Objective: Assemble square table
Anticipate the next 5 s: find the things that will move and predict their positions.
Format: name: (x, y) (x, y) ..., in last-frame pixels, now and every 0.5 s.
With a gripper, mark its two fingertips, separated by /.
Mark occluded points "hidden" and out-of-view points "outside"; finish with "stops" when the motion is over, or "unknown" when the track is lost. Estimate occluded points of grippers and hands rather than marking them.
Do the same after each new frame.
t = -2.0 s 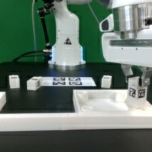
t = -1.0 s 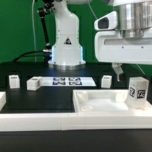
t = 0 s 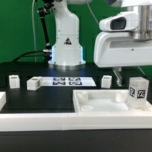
gripper: (125, 85)/outside (129, 86)/(148, 83) (132, 85)/(144, 84) (132, 85)/(145, 85) (132, 84)/(144, 86) (135, 84)/(144, 86) (136, 84)/(146, 87) (128, 84)/outside (126, 86)/outside (125, 88)/outside (130, 88)/(148, 86)

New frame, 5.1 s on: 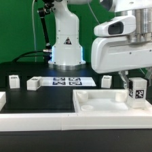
gripper: (132, 88)/(145, 86) (130, 88)/(143, 87) (130, 88)/(143, 88) (133, 87)/(143, 89) (135, 87)/(143, 89) (133, 86)/(148, 90) (128, 87)/outside (122, 87)/(151, 87) (124, 88)/(151, 85) (131, 87)/(143, 86) (131, 87)/(143, 86)

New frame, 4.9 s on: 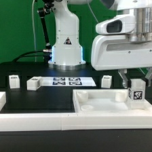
gripper: (131, 87)/(143, 86) (130, 87)/(143, 87) (131, 86)/(142, 88) (134, 86)/(143, 88) (136, 86)/(142, 89) (131, 85)/(151, 90) (127, 86)/outside (126, 88)/outside (125, 89)/outside (129, 89)/(144, 87) (131, 88)/(143, 87)

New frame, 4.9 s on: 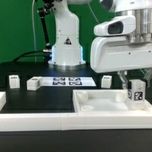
gripper: (131, 88)/(143, 87) (130, 88)/(143, 88) (132, 87)/(143, 88) (134, 86)/(142, 89) (134, 86)/(144, 89) (130, 87)/outside (127, 88)/outside (124, 89)/outside (124, 91)/(150, 87) (130, 90)/(143, 88) (130, 89)/(143, 88)

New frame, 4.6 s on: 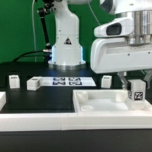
white table leg: (136, 95) (134, 95) (131, 95) (129, 95) stops
white square tabletop: (110, 105) (108, 104) (106, 104) (104, 103) stops
gripper: (131, 89)/(143, 88) (130, 88)/(143, 88) (125, 89)/(138, 89) (117, 85)/(143, 86) (114, 70)/(142, 70) (114, 71)/(142, 71) (105, 72)/(132, 71) (99, 72)/(125, 71) (96, 73)/(118, 72) (94, 74)/(115, 73) (95, 75)/(115, 75)

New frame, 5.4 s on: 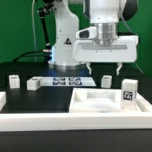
white table leg: (106, 81) (106, 81) (106, 81) (106, 81) (106, 81) (106, 81) (106, 81) (106, 81) (106, 81) (105, 77) (104, 72)
gripper: (95, 75)/(115, 75) (96, 75)/(116, 75) (94, 74)/(114, 75) (94, 76)/(113, 76) (94, 80)/(113, 81) (93, 81)/(112, 82) (96, 82)/(115, 83) (101, 82)/(112, 83) (103, 83)/(111, 83) (99, 76)/(108, 76) (96, 78)/(105, 77)

